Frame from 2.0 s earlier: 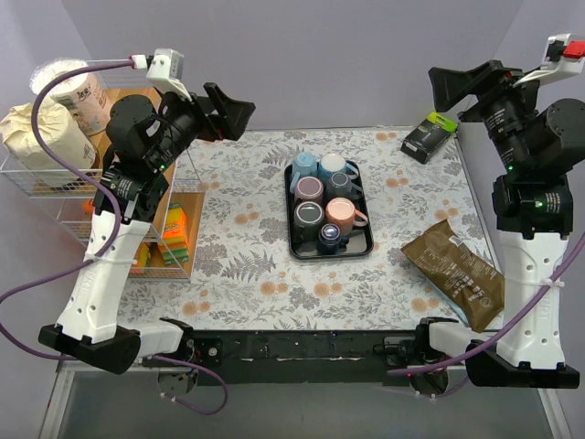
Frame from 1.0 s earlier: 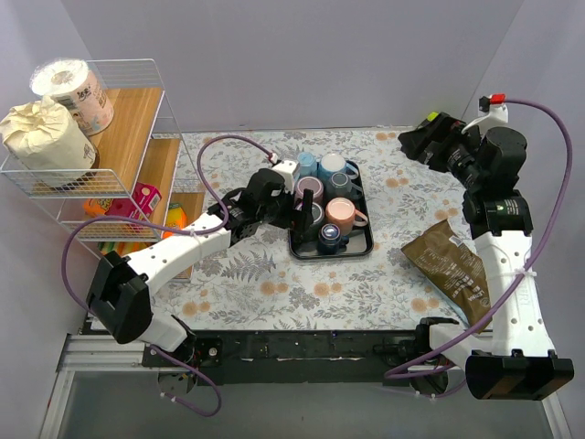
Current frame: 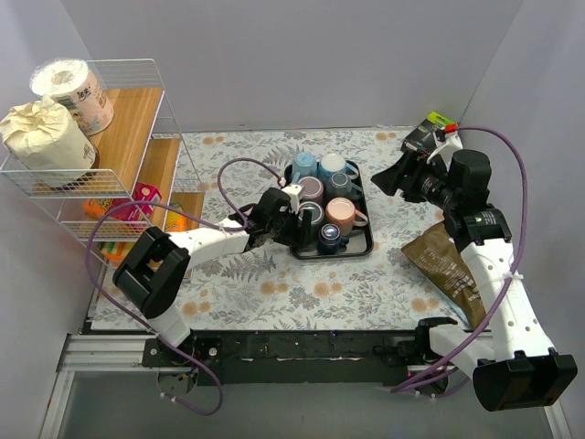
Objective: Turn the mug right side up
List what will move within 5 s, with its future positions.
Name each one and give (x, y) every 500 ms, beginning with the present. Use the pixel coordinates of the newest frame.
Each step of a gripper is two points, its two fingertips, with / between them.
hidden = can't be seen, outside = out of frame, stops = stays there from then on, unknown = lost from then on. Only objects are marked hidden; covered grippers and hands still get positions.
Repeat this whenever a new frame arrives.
dark grey mug: (308, 220) (308, 220) (308, 220) (308, 217) (313, 197) (327, 152) (334, 136) stops
robot's left gripper: (291, 235)/(311, 241) (297, 230)/(307, 233) (299, 232)/(304, 234) (298, 229)/(302, 230) (302, 215)/(306, 216) (318, 171)/(323, 172) (324, 156)/(328, 157) (325, 157)/(328, 158) (323, 161)/(326, 162) (322, 162)/(325, 163) (317, 160)/(326, 165)
robot's right gripper: (373, 177)/(393, 180) (372, 181)/(392, 185) (373, 184)/(393, 189) (372, 182)/(392, 186) (365, 182)/(385, 186) (338, 187)/(350, 184) (322, 178)/(328, 174) (324, 177)/(324, 169) (325, 172)/(323, 167) (325, 167)/(325, 167) (324, 165)/(324, 165)

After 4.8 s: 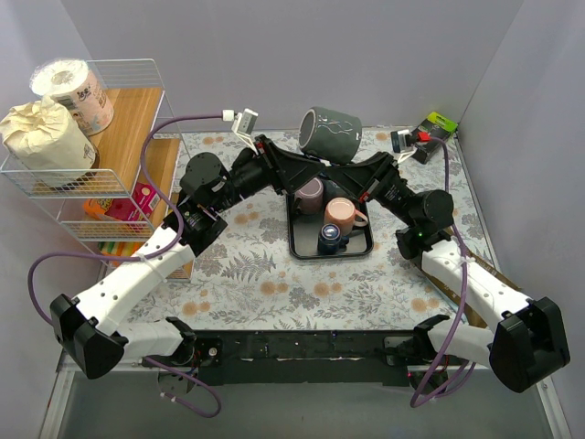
dark grey mug: (331, 135) (332, 134) (391, 137) (407, 155) (395, 164) (385, 175) stops
robot's left gripper: (320, 161)/(325, 164) (306, 160)/(326, 166) (280, 167)/(310, 166) (278, 187)/(311, 186) (277, 192)/(310, 194) (281, 197)/(313, 200) (281, 200)/(313, 203) (281, 202)/(312, 206) (281, 202)/(313, 206) (281, 201)/(313, 205) (292, 219)/(321, 221)
robot's right gripper: (324, 167)/(324, 166) (325, 163)/(325, 164) (379, 160)/(381, 161) (407, 178)/(410, 180) (399, 176)/(402, 176) (389, 188)/(392, 188) (391, 194)/(394, 194) (391, 195)/(394, 194) (376, 192)/(400, 190) (373, 173)/(402, 174) (377, 183)/(405, 187)

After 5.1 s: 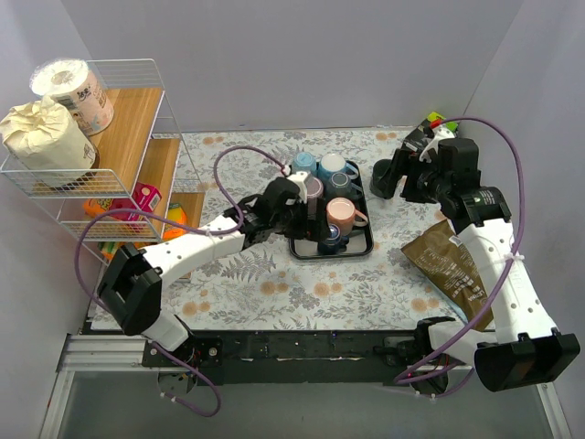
mauve mug: (309, 195) (309, 195) (309, 195) (309, 195) (309, 195) (309, 195) (309, 195) (308, 197) (311, 188) (320, 153) (326, 137)
robot's left gripper: (302, 230)/(331, 234) (305, 241)/(336, 246) (282, 209)/(312, 211) (286, 211)/(305, 218) (292, 206)/(306, 212) (293, 202)/(303, 207) (296, 205)/(303, 208) (296, 207)/(300, 208) (298, 206)/(301, 206) (314, 169)/(317, 170) (320, 155)/(322, 155)
robot's right gripper: (377, 184)/(405, 188) (375, 188)/(401, 192) (372, 194)/(397, 198) (372, 197)/(395, 201) (370, 199)/(393, 204) (370, 201)/(392, 205) (370, 201)/(392, 205) (370, 200)/(391, 206) (363, 201)/(382, 207) (340, 188)/(352, 186) (323, 174)/(330, 170)

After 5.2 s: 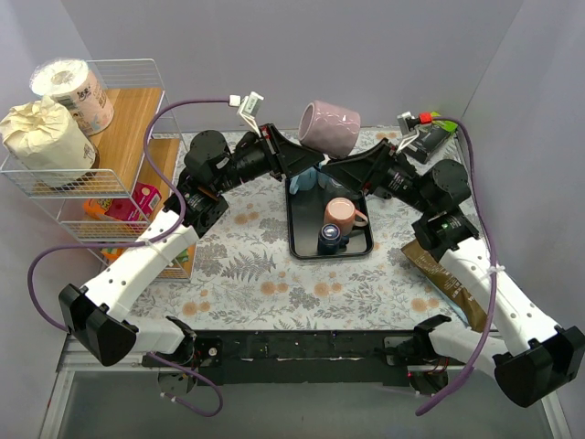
mauve mug: (329, 130) (330, 125) (328, 127) (327, 130) (326, 130) (328, 130) (371, 125) (442, 138) (435, 174) (426, 182) (421, 181)
robot's left gripper: (321, 154)/(323, 154) (323, 152)/(324, 152) (322, 151)/(323, 152) (321, 157)/(322, 158) (320, 155)/(321, 156) (317, 156)/(325, 162) (302, 163)/(322, 163) (294, 179)/(320, 175) (287, 186)/(316, 182) (284, 190)/(313, 187) (283, 195)/(312, 191)
robot's right gripper: (322, 166)/(327, 161) (315, 162)/(316, 161) (316, 161)/(316, 159) (316, 166)/(316, 165) (320, 161)/(320, 161) (321, 163)/(321, 163) (350, 148)/(352, 148) (437, 166)/(440, 168) (432, 194)/(434, 195) (425, 199)/(428, 200) (423, 196)/(425, 196)

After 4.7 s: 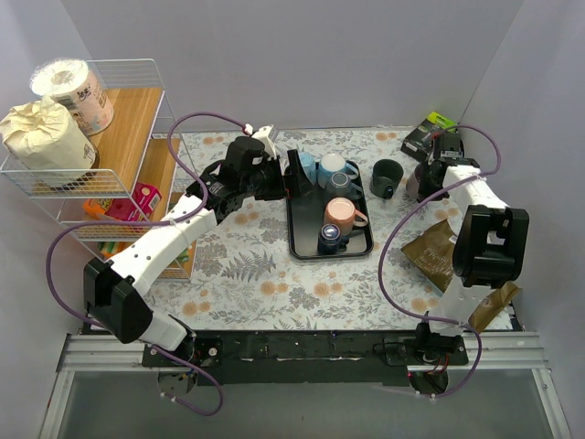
light blue faceted mug: (303, 171) (303, 171) (303, 171) (303, 171) (303, 171) (303, 171) (303, 172) (303, 172) (304, 175) (315, 145) (324, 138)
robot's left gripper: (283, 190)/(313, 187) (282, 197)/(312, 193) (281, 195)/(311, 192) (281, 193)/(311, 190) (282, 194)/(308, 196) (286, 181)/(307, 184) (288, 180)/(300, 182) (293, 185)/(297, 186) (294, 189)/(298, 190) (310, 166)/(314, 166) (323, 161)/(325, 161)
robot's right gripper: (424, 198)/(426, 199) (420, 196)/(423, 196) (415, 187)/(429, 189) (407, 167)/(434, 173) (391, 188)/(414, 196) (389, 191)/(410, 198) (389, 192)/(409, 200) (389, 192)/(408, 200) (385, 192)/(404, 201) (350, 194)/(367, 196) (316, 180)/(328, 179)

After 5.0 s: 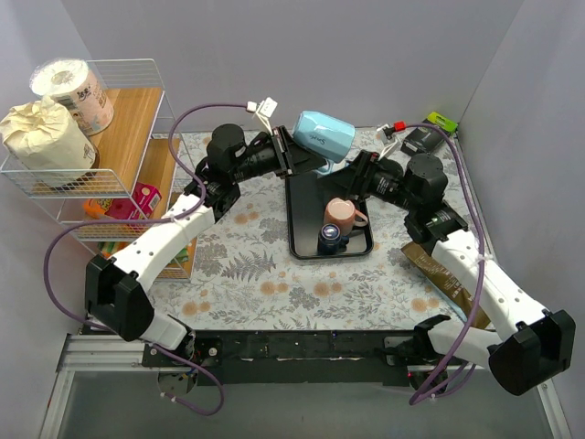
light blue faceted mug: (324, 137) (319, 132) (315, 134) (316, 136) (316, 137) (317, 138) (317, 138) (319, 138) (318, 142) (318, 147) (355, 137)
robot's left gripper: (323, 161)/(325, 160) (321, 158)/(322, 158) (318, 160)/(319, 160) (320, 162)/(321, 162) (319, 164)/(320, 164) (318, 167)/(321, 166) (315, 169)/(320, 169) (314, 171)/(320, 171) (312, 172)/(320, 172) (302, 174)/(315, 172) (296, 173)/(310, 172)
robot's right gripper: (316, 180)/(327, 178) (313, 166)/(317, 166) (311, 168)/(311, 168) (313, 170)/(313, 170) (313, 171)/(313, 171) (315, 172)/(316, 172) (320, 167)/(320, 168) (322, 165)/(323, 166) (322, 166)/(323, 167) (320, 165)/(322, 165) (339, 154)/(343, 155)

